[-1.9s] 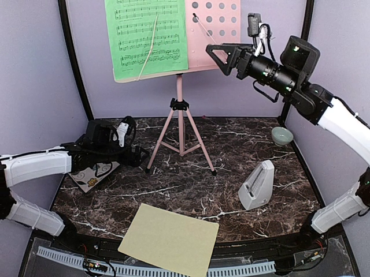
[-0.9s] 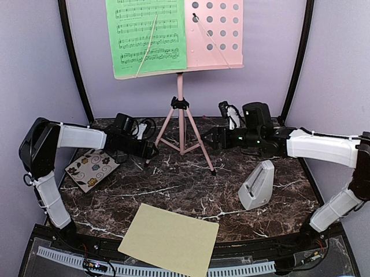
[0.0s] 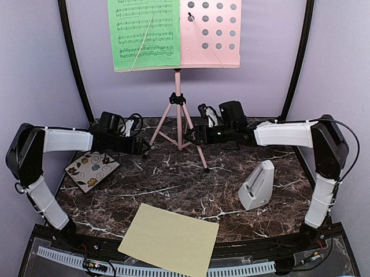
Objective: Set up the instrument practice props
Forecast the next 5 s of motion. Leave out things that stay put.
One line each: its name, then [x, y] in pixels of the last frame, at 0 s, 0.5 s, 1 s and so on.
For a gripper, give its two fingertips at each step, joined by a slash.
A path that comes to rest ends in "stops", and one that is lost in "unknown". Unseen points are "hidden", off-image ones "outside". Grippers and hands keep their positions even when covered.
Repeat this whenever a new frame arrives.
yellow sheet music: [171, 239] [171, 239] [171, 239] [171, 239] [171, 239] [171, 239] [170, 238] [170, 231] [177, 210] [175, 207] [172, 205]
robot's left gripper: [137, 146]/[150, 148] [133, 144]/[146, 145] [135, 153]/[148, 155] [131, 172]/[144, 170] [122, 203]/[134, 197] [123, 217]/[135, 212] [122, 214]/[134, 207] [122, 216]/[134, 209] [127, 213]/[139, 206] [145, 201]/[155, 194] [139, 196]/[152, 186]
robot's right gripper: [185, 137]/[197, 136] [185, 138]/[194, 138] [186, 140]/[193, 140] [189, 133]/[200, 133] [199, 142]/[208, 139] [186, 192]/[190, 188] [173, 226]/[174, 223] [174, 216]/[175, 214] [179, 199]/[181, 197] [175, 199]/[177, 196] [174, 198]/[176, 196]

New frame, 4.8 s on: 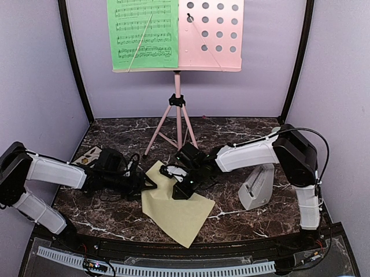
yellow sheet music: [173, 205] [170, 205] [168, 204] [145, 162] [153, 170] [167, 190] [173, 196] [177, 198] [184, 190] [190, 182] [191, 172]
robot's left gripper: [146, 195]/[156, 186] [139, 190]/[149, 181] [151, 176]/[151, 176] [136, 131]/[136, 131] [167, 158]/[167, 158] [182, 183]/[182, 183] [188, 189]/[188, 189] [191, 193]/[191, 193] [168, 184]/[175, 200] [142, 168]/[152, 171] [146, 169]/[154, 170]
robot's right gripper: [174, 198]/[176, 196] [174, 198]/[176, 196] [174, 197]/[177, 195] [180, 160]/[192, 153] [198, 157]/[210, 165] [197, 165]/[212, 179] [200, 175]/[214, 190] [193, 178]/[200, 186] [193, 174]/[193, 174] [194, 161]/[195, 161] [196, 151]/[196, 151]

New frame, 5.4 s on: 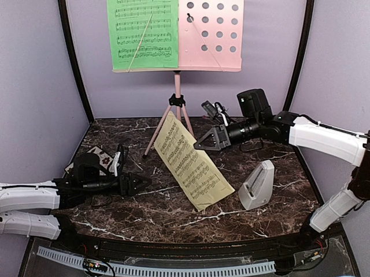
yellow sheet music: [191, 163] [182, 141] [184, 130] [186, 123] [185, 107] [177, 83] [163, 63] [156, 69] [155, 75] [156, 73] [158, 72]
robot's left gripper: [143, 179]/[151, 181] [147, 170]/[152, 174] [157, 150]/[159, 154] [157, 134]/[157, 136] [161, 125]/[162, 126] [149, 93]/[149, 93] [138, 49]/[138, 49] [149, 34]/[149, 34] [148, 52]/[148, 52] [144, 48]/[144, 48] [136, 44]/[136, 43]
robot's right gripper: [195, 147]/[195, 147] [190, 123]/[190, 123] [198, 110]/[198, 110] [206, 106]/[206, 106] [209, 94]/[209, 94] [211, 84]/[211, 84] [213, 67]/[221, 68] [218, 56]/[228, 58] [197, 97]/[215, 83] [190, 96]/[212, 71] [192, 104]/[213, 78]

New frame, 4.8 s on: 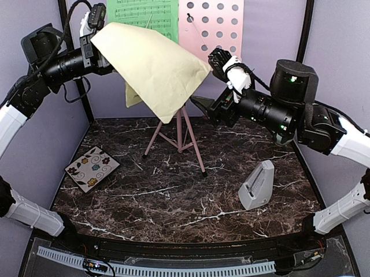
yellow sheet music: [154, 71] [162, 74] [171, 80] [175, 71] [173, 77] [166, 75] [152, 43] [150, 31] [154, 32] [154, 28] [155, 24]
robot's left gripper: [139, 43]/[139, 43] [142, 55]/[142, 55] [144, 78]/[140, 75] [134, 55]/[129, 57] [132, 54]/[132, 56] [141, 54]/[141, 54] [126, 5]/[126, 5] [127, 13]/[127, 13] [130, 11]/[130, 11] [128, 12]/[128, 12] [130, 4]/[130, 4]
robot's right gripper: [191, 98]/[213, 73] [194, 94]/[210, 74] [202, 70]/[202, 69] [194, 87]/[194, 87] [191, 97]/[191, 97] [190, 90]/[193, 87] [201, 46]/[219, 45] [203, 47]/[221, 45] [201, 36]/[215, 36] [201, 36]/[202, 36] [200, 36]/[201, 35]

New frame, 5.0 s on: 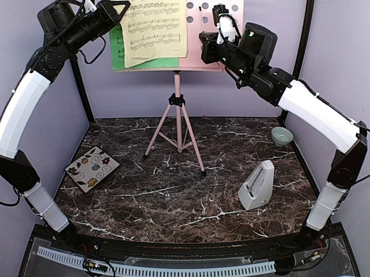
yellow sheet music: [154, 24] [184, 29] [199, 30] [202, 32] [204, 33] [205, 32] [205, 32] [204, 32] stops
robot's left gripper: [130, 4]/[130, 4] [162, 6]/[162, 6] [178, 5]/[178, 5] [176, 5]/[176, 5] [181, 13]/[182, 13] [179, 13]/[184, 11] [181, 25]/[186, 23] [178, 24]/[178, 24] [172, 24]/[175, 23] [158, 30]/[174, 28] [139, 38]/[160, 37]
robot's right gripper: [200, 36]/[201, 35] [197, 36]/[198, 36] [197, 36]/[198, 36] [196, 37]/[197, 37] [195, 37]/[196, 37] [193, 38]/[199, 36] [196, 36]/[201, 35] [196, 38]/[200, 37] [200, 34]/[204, 33] [201, 30]/[213, 28] [211, 30]/[234, 26]

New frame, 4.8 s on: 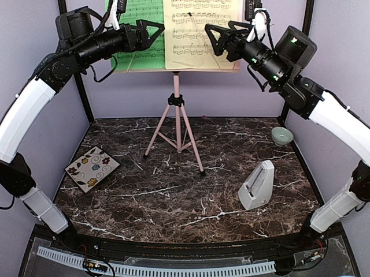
white metronome: [257, 187] [257, 187] [257, 187] [257, 187] [257, 187] [257, 187] [257, 187] [257, 187] [242, 176] [219, 167] [202, 170]
robot's left gripper: [143, 29]/[164, 27] [130, 68]/[151, 71] [138, 124]/[158, 134] [142, 124]/[162, 134] [140, 121]/[161, 130] [137, 117]/[158, 126] [133, 115]/[154, 123] [133, 115]/[154, 124] [144, 125]/[161, 135] [154, 155]/[163, 169] [164, 170]/[169, 188]
robot's right gripper: [206, 27]/[228, 23] [224, 52]/[246, 47] [253, 125]/[276, 128] [256, 161]/[283, 167] [252, 165]/[278, 174] [252, 165]/[273, 183] [256, 163]/[273, 181] [262, 166]/[273, 176] [243, 153]/[257, 159] [219, 147]/[233, 149] [207, 149]/[218, 148]

